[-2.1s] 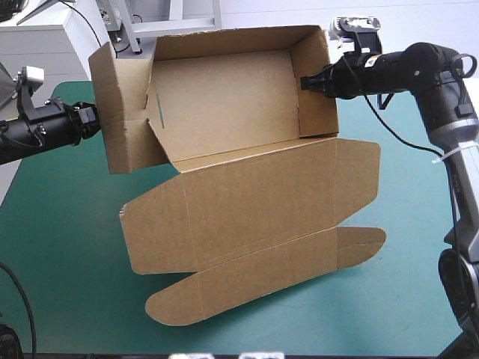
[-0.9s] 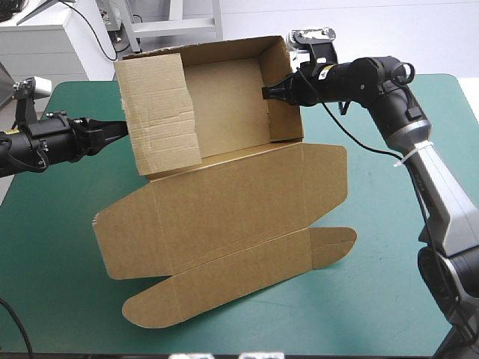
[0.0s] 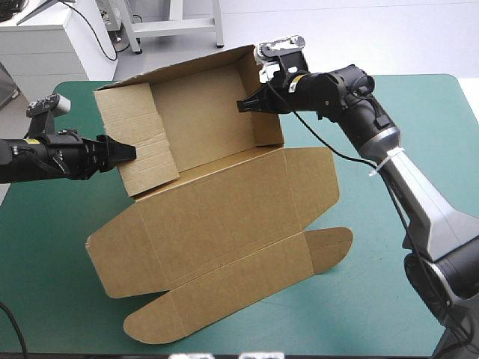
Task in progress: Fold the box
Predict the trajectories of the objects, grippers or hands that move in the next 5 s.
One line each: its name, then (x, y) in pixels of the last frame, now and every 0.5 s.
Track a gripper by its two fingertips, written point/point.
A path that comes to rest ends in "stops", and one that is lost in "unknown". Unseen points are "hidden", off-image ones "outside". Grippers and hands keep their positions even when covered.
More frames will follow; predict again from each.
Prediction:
brown cardboard box: (216, 193) (212, 200) (219, 200) (225, 197) (245, 216) (236, 244) (238, 247) (240, 250) (242, 253) (246, 253) (246, 253)
left gripper: (135, 150)/(135, 157) (137, 150)/(133, 156) (140, 152)/(130, 158) (148, 147)/(136, 150) (177, 152)/(165, 154) (182, 174)/(171, 173) (186, 177)/(175, 176) (190, 181)/(178, 179) (194, 183)/(182, 181) (192, 165)/(178, 164) (159, 140)/(152, 142)
right gripper: (252, 107)/(262, 105) (247, 112)/(256, 109) (257, 118)/(267, 115) (273, 121)/(284, 119) (299, 138)/(309, 137) (299, 171)/(308, 171) (298, 176)/(309, 175) (296, 180)/(309, 179) (295, 179)/(310, 178) (294, 164)/(313, 162) (299, 157)/(320, 155)

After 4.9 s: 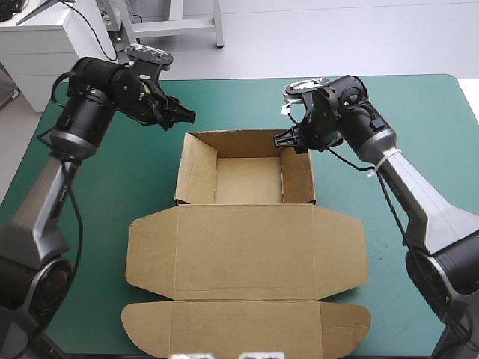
brown cardboard box: (246, 253) (246, 253) (247, 252) (250, 251) (295, 219) (382, 204) (410, 207) (423, 214) (430, 218) stops
left gripper: (171, 126)/(164, 128) (126, 179)/(120, 180) (109, 248)/(102, 248) (104, 292)/(97, 291) (106, 298)/(99, 296) stops
right gripper: (299, 152)/(320, 150) (301, 171)/(320, 168) (302, 182)/(315, 179) (302, 185)/(310, 183) (351, 161)/(360, 160) (453, 161)/(458, 161) outside outside outside (469, 184)/(470, 186) (443, 225)/(446, 225)

